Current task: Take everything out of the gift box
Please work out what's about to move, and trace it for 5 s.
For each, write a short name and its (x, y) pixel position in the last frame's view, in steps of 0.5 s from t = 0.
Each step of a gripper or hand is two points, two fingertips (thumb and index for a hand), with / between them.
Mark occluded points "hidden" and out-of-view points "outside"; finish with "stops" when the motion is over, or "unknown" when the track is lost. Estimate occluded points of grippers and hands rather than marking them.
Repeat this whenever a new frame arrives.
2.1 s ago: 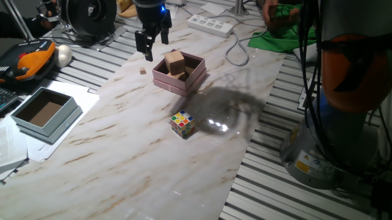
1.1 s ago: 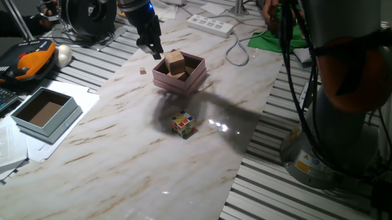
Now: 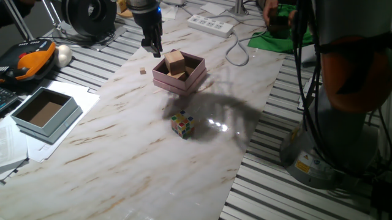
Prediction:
large wooden cube: (175, 63) (175, 63) (175, 63) (175, 63) (175, 63) (175, 63) (168, 61) (161, 62) (157, 71) (158, 81) (159, 92)
gripper: (159, 54)/(160, 52) (157, 54)/(160, 43) (165, 55)/(168, 40) (169, 59)/(172, 43) (173, 64)/(175, 49) (173, 66)/(175, 53) (165, 62)/(167, 52) (156, 62)/(161, 51) (152, 76)/(158, 64) (152, 82)/(158, 70) (152, 82)/(159, 68)

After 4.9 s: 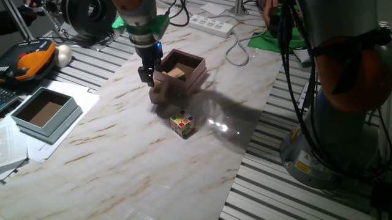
medium wooden cube: (176, 77) (176, 77) (176, 77) (176, 77) (170, 76) (171, 75) (165, 71) (164, 72) stops
small wooden cube: (179, 68) (179, 68) (179, 68) (179, 68) (175, 70) (174, 68) (173, 67) (172, 68) stops
pink gift box: (179, 73) (179, 73) (179, 73) (179, 73) (169, 72) (168, 71) (167, 68) (165, 70) (164, 72) stops
human hand: (274, 15)/(269, 26) (273, 14)/(268, 26) (260, 21)/(249, 26) (217, 50)/(209, 59) (195, 56)/(188, 65) (185, 56)/(178, 51) (188, 52)/(183, 50) (197, 52)/(192, 53) (206, 53)/(200, 57) (223, 44)/(217, 49) (246, 29)/(240, 34)
gripper: (152, 84)/(159, 70) (156, 73)/(160, 60) (167, 67)/(169, 55) (171, 68)/(172, 56) (169, 68)/(172, 56) (165, 70)/(170, 58) (164, 73)/(169, 61) (164, 68)/(168, 57) (162, 72)/(168, 60) (159, 74)/(168, 63) (158, 76)/(167, 65)

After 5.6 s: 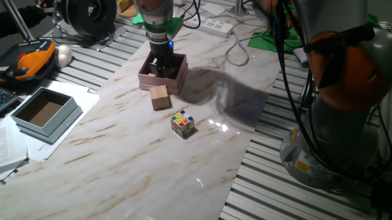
medium wooden cube: (160, 73) (160, 71) (159, 66) (152, 75) (143, 83) (130, 90) (124, 92) stops
small wooden cube: (170, 70) (170, 70) (169, 71) (169, 73) (171, 73) (183, 69) (184, 68) (178, 69) (172, 70) stops
pink gift box: (163, 72) (163, 72) (163, 72) (163, 72) (166, 72) (179, 68) (182, 68) (176, 69) (170, 70) stops
human hand: (273, 11)/(268, 15) (269, 13)/(264, 20) (269, 15)/(262, 22) (238, 31)/(226, 35) (212, 46)/(198, 46) (209, 54)/(199, 50) (219, 48)/(212, 45) (238, 33)/(232, 35) (257, 18)/(252, 24) (267, 15)/(262, 23) (269, 18)/(265, 27)
gripper: (161, 77)/(167, 68) (157, 72)/(162, 64) (154, 66)/(160, 58) (148, 65)/(155, 56) (147, 73)/(157, 61) (148, 63)/(158, 51) (150, 59)/(158, 47) (149, 63)/(157, 52) (153, 56)/(160, 45) (160, 58)/(166, 47) (162, 65)/(167, 54)

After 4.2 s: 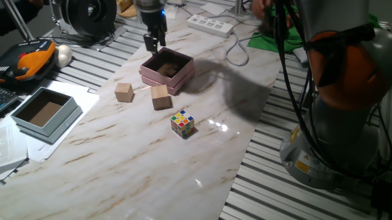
human hand: (265, 12)/(260, 20) (268, 17)/(264, 25) stops
gripper: (156, 56)/(163, 45) (160, 61)/(165, 50) (164, 67)/(169, 56) (167, 73)/(172, 62) (168, 76)/(173, 64) (169, 76)/(173, 67) (170, 76)/(173, 68) (171, 75)/(173, 69) (168, 66)/(169, 65) (170, 70)/(171, 66) (169, 73)/(173, 63)

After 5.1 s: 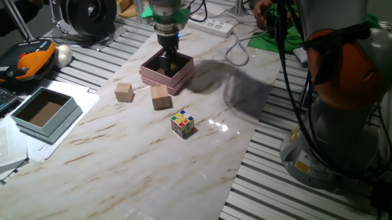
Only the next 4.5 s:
small wooden cube: (169, 71) (169, 71) (169, 71) (169, 71) (168, 69) (164, 67) (160, 64) (155, 70) (149, 82) (144, 94)
human hand: (268, 16)/(264, 25) (268, 16)/(264, 25) (268, 16)/(264, 25) (268, 16)/(264, 25) (268, 16)/(264, 25) (268, 16)/(264, 25) (267, 16)/(263, 25) (265, 16)/(260, 24) (262, 15)/(256, 21) (259, 15)/(251, 19)
gripper: (168, 73)/(174, 62) (168, 76)/(173, 65) (168, 76)/(173, 66) (169, 75)/(172, 68) (169, 71)/(171, 67) (165, 66)/(167, 61) (157, 61)/(161, 56) (152, 73)/(157, 67) (149, 72)/(159, 61) (157, 67)/(163, 59)

